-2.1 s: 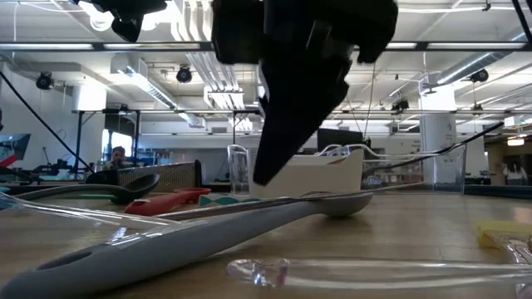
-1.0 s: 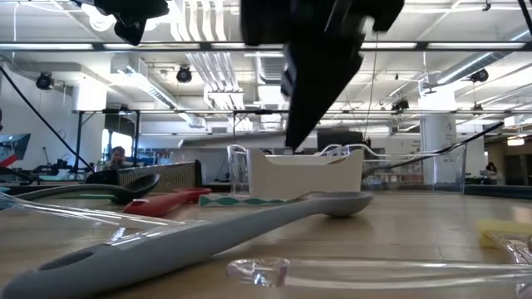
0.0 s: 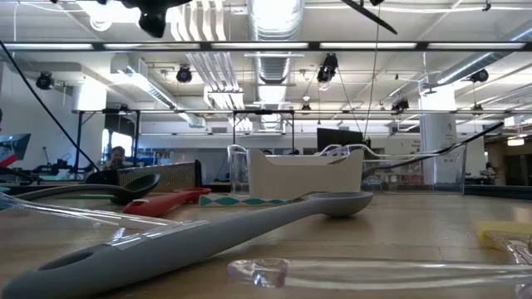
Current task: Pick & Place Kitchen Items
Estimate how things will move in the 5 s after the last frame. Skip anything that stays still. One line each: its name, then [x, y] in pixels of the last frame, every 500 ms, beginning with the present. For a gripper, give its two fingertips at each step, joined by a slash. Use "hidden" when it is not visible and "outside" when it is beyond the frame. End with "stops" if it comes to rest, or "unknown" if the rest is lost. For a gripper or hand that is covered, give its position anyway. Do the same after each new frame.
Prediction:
metal table knife: [359, 7] hidden hidden [377, 4] [376, 5] hidden hidden hidden hidden hidden hidden

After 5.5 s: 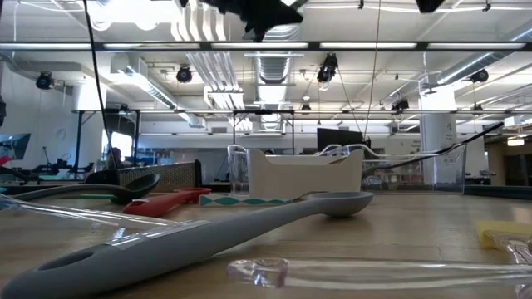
metal table knife: [281, 15] [307, 60] [332, 85] [325, 115] [319, 125] [318, 139] [317, 153] [316, 164] stops
robot's left gripper: [300, 22]/[300, 21] [301, 76]/[301, 76] [327, 104]/[327, 104] [322, 132]/[322, 132] [315, 145]/[315, 145] [315, 157]/[315, 157] [315, 160]/[315, 160] [317, 150]/[317, 150] [280, 39]/[278, 35] outside outside

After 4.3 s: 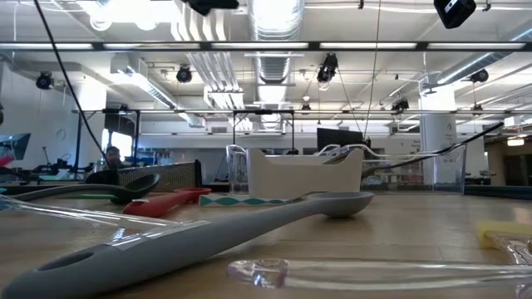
grey serving spoon: [190, 242] [190, 242] [190, 242] [190, 242] [190, 242] [201, 233] [216, 221] hidden hidden hidden hidden
robot's left gripper: [235, 4]/[233, 1] outside [175, 4]/outside [172, 7]/[169, 2] [172, 7]/[169, 4] [169, 11]/[166, 8] [169, 11]/[166, 8] [172, 8]/[170, 5] outside outside outside
robot's right gripper: outside outside outside [344, 11]/[337, 17] [320, 94]/[298, 101] [325, 215]/[296, 212] [342, 178]/[338, 178] outside outside outside outside

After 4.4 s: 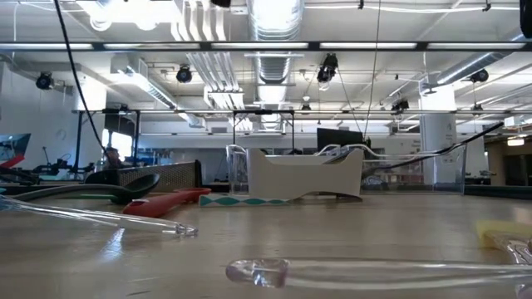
grey serving spoon: hidden hidden hidden hidden hidden [344, 2] [340, 3] [321, 7] [303, 11] [284, 15] [288, 15]
robot's left gripper: outside outside outside outside outside outside outside outside outside [300, 24]/[299, 22] [292, 32]/[291, 30]

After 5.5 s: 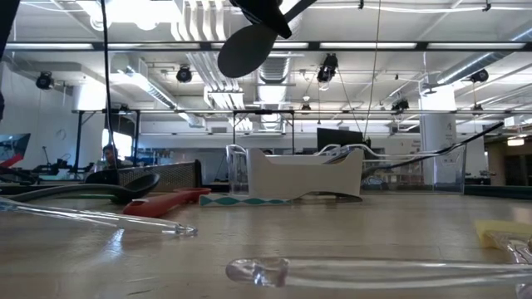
grey serving spoon: [284, 17] [284, 18] [288, 18] [338, 27] [389, 35] [406, 65] [401, 110] [400, 132] [403, 143] [407, 152] [411, 159]
robot's left gripper: [286, 35]/[285, 33] [287, 35]/[286, 33] [287, 36]/[286, 34] [284, 44]/[283, 41] [260, 41]/[259, 42] [290, 17]/[288, 11] outside outside outside stops
robot's right gripper: outside outside outside [380, 9]/[378, 10] [417, 6]/[417, 7] [449, 45]/[449, 45] [424, 87]/[424, 87] [420, 108]/[420, 109] [422, 138]/[423, 139] [423, 142]/[425, 142] [419, 123]/[421, 124]

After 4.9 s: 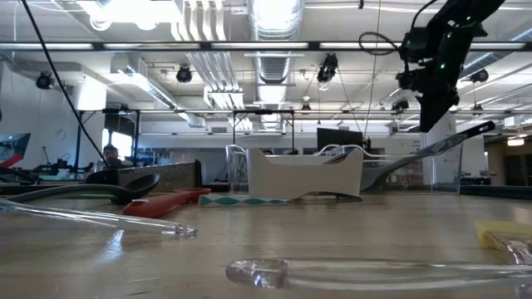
robot's left gripper: outside outside outside [189, 39]/[190, 36] [175, 71]/[175, 70] [191, 73]/[191, 72] [188, 74]/[189, 72] [168, 56]/[160, 40] [127, 57]/[86, 21] [106, 117]/[60, 83] [80, 145]/[30, 120]
robot's right gripper: [421, 132]/[423, 132] [409, 68]/[409, 70] [404, 29]/[403, 31] [376, 3]/[375, 5] outside outside outside [331, 3]/[331, 3] [391, 15]/[391, 16] [398, 14]/[398, 14] [399, 9]/[399, 9]

